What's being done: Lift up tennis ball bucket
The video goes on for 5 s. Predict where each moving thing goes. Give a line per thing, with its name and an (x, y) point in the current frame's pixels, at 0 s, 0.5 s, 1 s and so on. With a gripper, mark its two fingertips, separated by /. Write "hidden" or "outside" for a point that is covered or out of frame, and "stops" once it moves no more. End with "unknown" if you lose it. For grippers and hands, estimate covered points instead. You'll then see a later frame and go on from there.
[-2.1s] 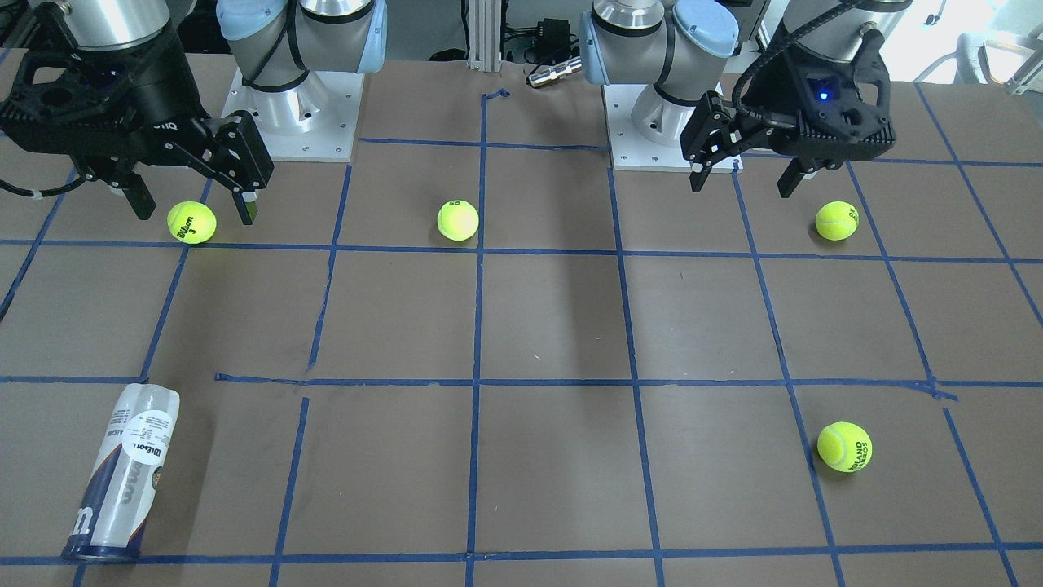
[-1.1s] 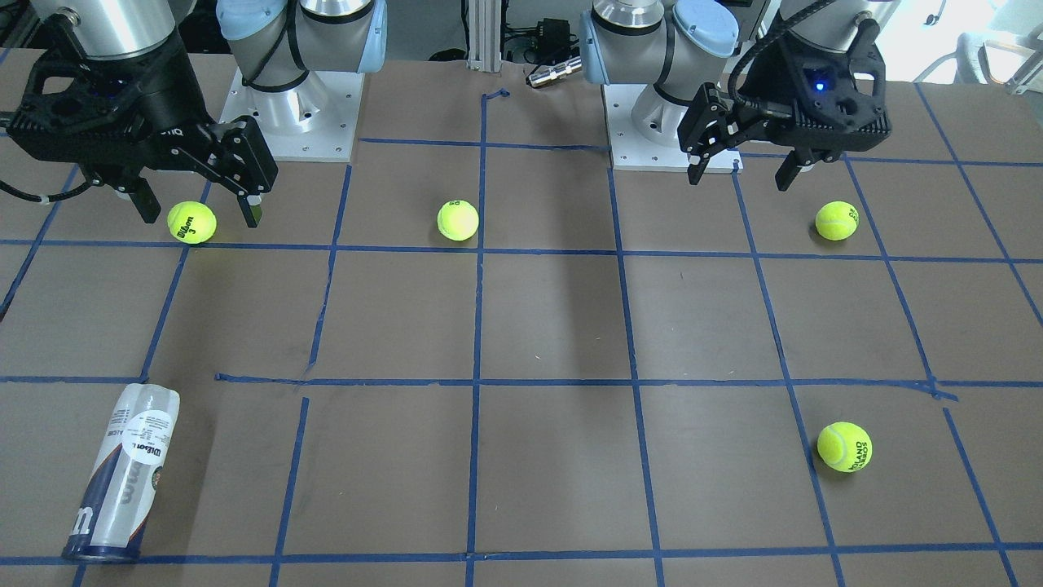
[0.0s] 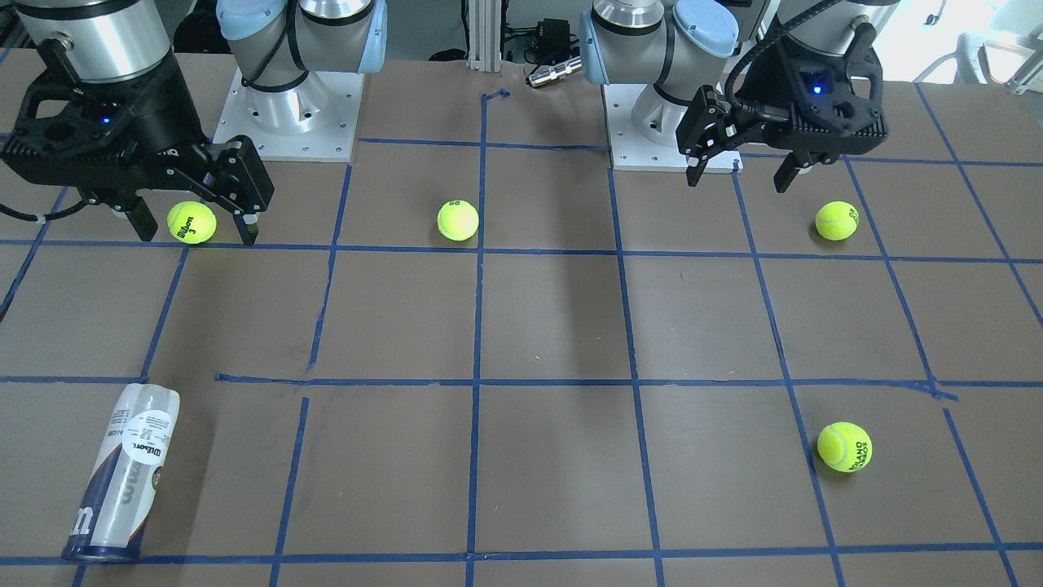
white and blue tennis ball can: (124, 471) (124, 471) (124, 471) (124, 471) (125, 471) (128, 471) (138, 471) (158, 470) (203, 466) (308, 456) (413, 445)
robot's left gripper: (772, 187)/(692, 182) (771, 188)/(691, 183) (771, 188)/(691, 183) (772, 188)/(692, 183) (772, 186)/(692, 181) (772, 186)/(692, 182) (773, 187)/(693, 183) (773, 188)/(692, 184) (774, 186)/(694, 181) (790, 182)/(711, 179) (816, 182)/(737, 182)
robot's right gripper: (247, 246)/(154, 242) (197, 306)/(108, 296) (125, 400)/(46, 386) (142, 456)/(69, 452) (167, 467)/(98, 467) (173, 470)/(109, 471) (167, 470)/(111, 470) (157, 476)/(100, 473) (253, 458)/(193, 470) (385, 429)/(337, 466) (453, 424)/(432, 475)

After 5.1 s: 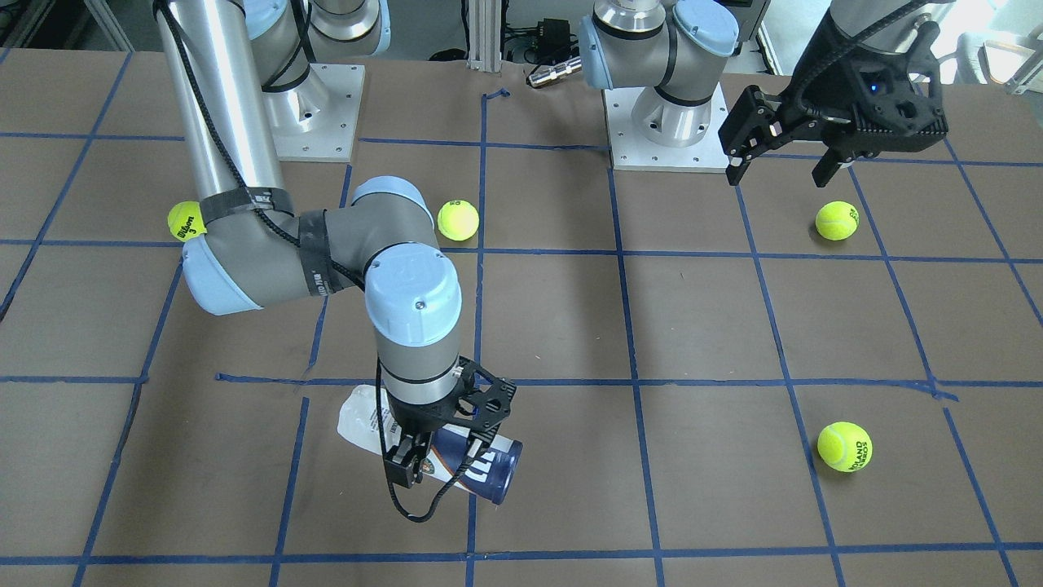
white and blue tennis ball can: (430, 444) (485, 440) (540, 436) (553, 436) stops
robot's left gripper: (819, 183)/(740, 182) (826, 184)/(745, 180) (826, 184)/(745, 180) (822, 184)/(742, 180) (819, 186)/(740, 182) (821, 188)/(741, 184) (788, 227)/(715, 219) (729, 325)/(667, 314) (690, 393)/(637, 381) (655, 421)/(609, 410) (634, 425)/(594, 416)
robot's right gripper: (464, 425)/(447, 475) (522, 427)/(524, 471) (543, 421)/(550, 467) (550, 416)/(556, 465) (551, 406)/(559, 461) (464, 371)/(444, 434) (313, 297)/(237, 353) (289, 249)/(188, 281) (307, 225)/(214, 233) (298, 227)/(208, 219) (278, 230)/(187, 219)

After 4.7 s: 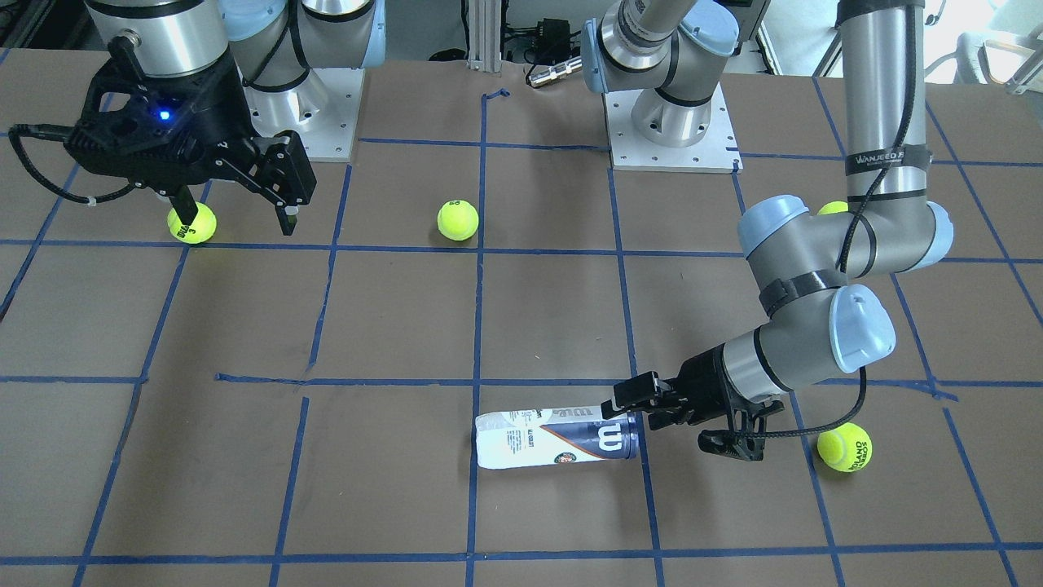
white and blue tennis ball can: (556, 437) (556, 437) (559, 438) (600, 446) (642, 454) (639, 448) (629, 441) (615, 440) (601, 440) stops
robot's left gripper: (647, 423)/(604, 413) (629, 426)/(590, 418) (615, 431)/(582, 424) (611, 444)/(605, 444) (645, 453)/(645, 453) (647, 442)/(647, 442) (612, 436)/(612, 436) (587, 435)/(587, 435) (587, 433)/(565, 432) (616, 416)/(538, 411) (646, 337)/(562, 332)

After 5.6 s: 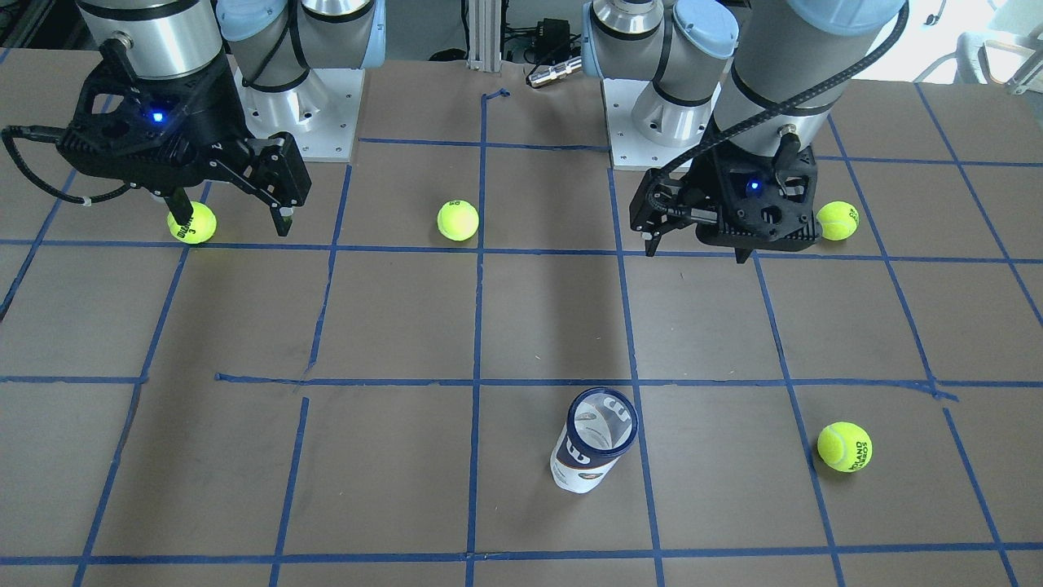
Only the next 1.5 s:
robot's left gripper: (733, 257)/(650, 252) (754, 221)/(675, 215) (761, 198)/(682, 191) (762, 190)/(683, 184)

